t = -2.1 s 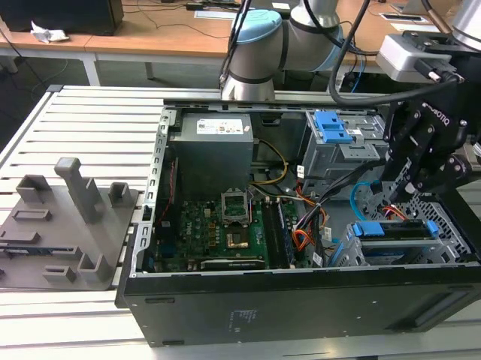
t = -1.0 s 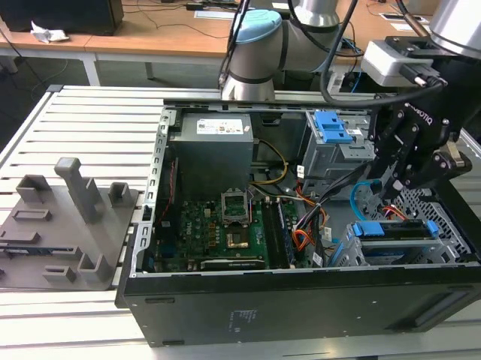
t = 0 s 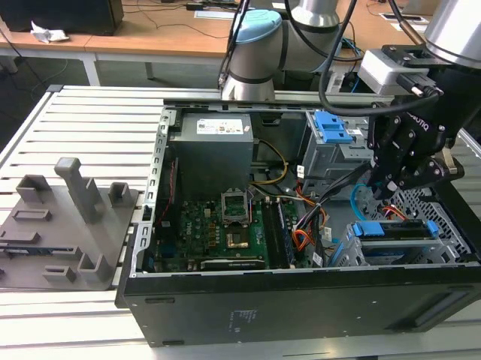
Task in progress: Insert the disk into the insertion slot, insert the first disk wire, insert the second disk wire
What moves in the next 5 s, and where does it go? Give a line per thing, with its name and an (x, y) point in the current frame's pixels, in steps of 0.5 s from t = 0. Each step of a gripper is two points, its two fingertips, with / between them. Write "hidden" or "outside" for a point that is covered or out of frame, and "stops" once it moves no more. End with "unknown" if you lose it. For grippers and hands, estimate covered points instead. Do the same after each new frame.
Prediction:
blue SATA data cable: (362, 195) (363, 195) (363, 195) (364, 198) (365, 201) (366, 204) (367, 206) stops
gripper: (371, 181)/(382, 196) (375, 187)/(378, 191) (375, 187)/(378, 191) (377, 192)/(380, 196) (381, 199)/(384, 203) (384, 205)/(387, 209) (383, 208)/(386, 212) (382, 211)/(385, 215) (382, 214)/(385, 218) (384, 214)/(387, 218) (391, 214)/(393, 218)

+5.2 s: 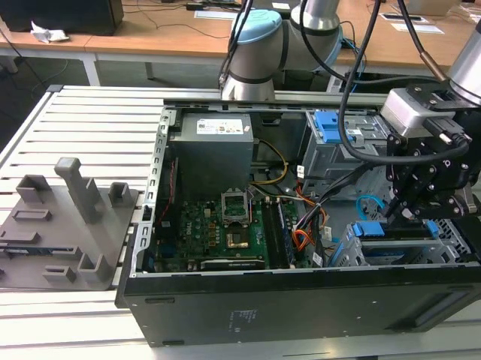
gripper: (391, 214)/(394, 218) (394, 214)/(397, 218) (397, 215)/(400, 219) (397, 216)/(400, 220) (396, 219)/(399, 223) (396, 220)/(398, 224) (394, 217)/(399, 226) (398, 211)/(404, 220) (411, 198)/(411, 199) (412, 196)/(413, 197) (402, 196)/(402, 197)

